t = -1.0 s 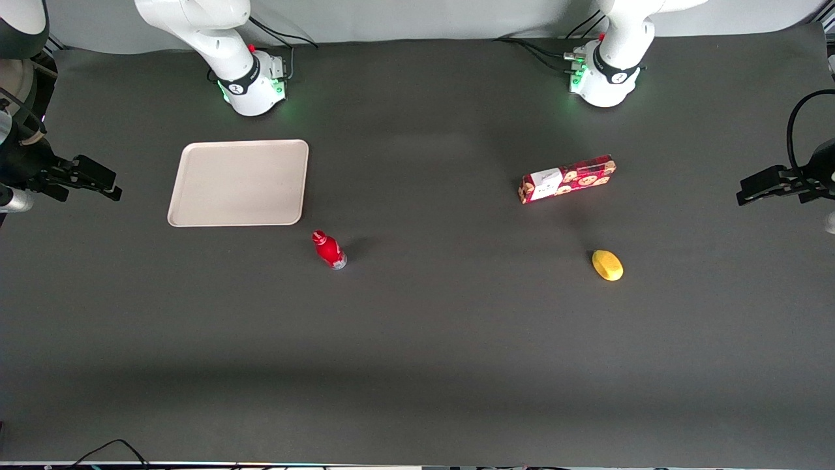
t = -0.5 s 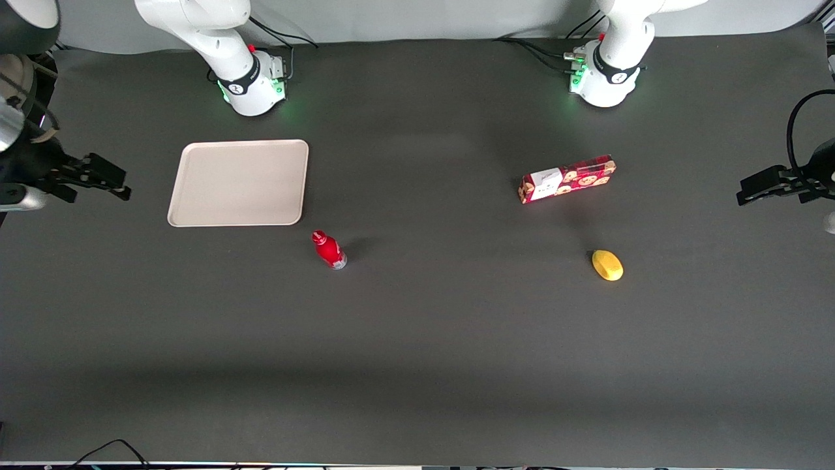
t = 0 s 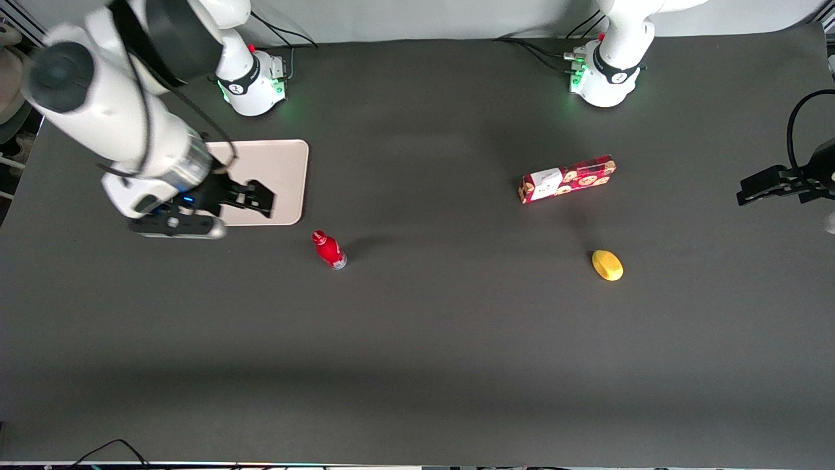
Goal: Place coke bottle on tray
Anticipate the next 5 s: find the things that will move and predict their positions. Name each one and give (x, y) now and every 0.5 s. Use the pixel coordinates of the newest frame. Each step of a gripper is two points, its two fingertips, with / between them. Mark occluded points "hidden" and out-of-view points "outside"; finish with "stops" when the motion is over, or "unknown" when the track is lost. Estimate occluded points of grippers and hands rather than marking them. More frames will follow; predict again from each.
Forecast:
red coke bottle: (330, 251) (330, 251) (330, 251) (330, 251) (330, 251) (330, 251) (318, 242) (291, 188) (197, 159) (157, 153) (148, 162)
gripper: (222, 213)/(268, 214) (291, 243)/(332, 244) (302, 245)/(340, 245) (305, 243)/(338, 243) (308, 242)/(336, 242) (316, 242)/(329, 242) (305, 232)/(318, 233) (271, 167)/(287, 168) (167, 137)/(184, 135) (128, 132)/(142, 129) (118, 148)/(132, 145)

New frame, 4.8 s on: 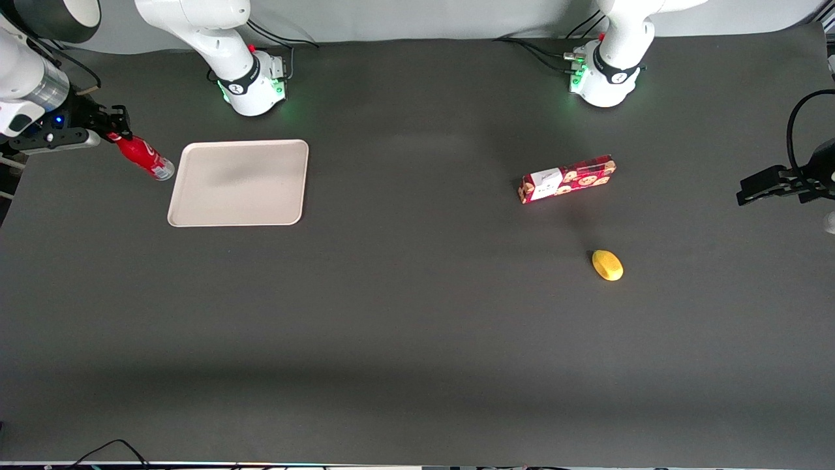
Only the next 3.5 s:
red coke bottle: (144, 157) (157, 171) (167, 180) stops
gripper: (115, 140)/(130, 138) (132, 155)/(145, 153) (145, 172)/(157, 170) (150, 176)/(162, 174) (142, 178)/(168, 174) (116, 178)/(153, 173) (85, 177)/(129, 176) (81, 214)/(126, 219)

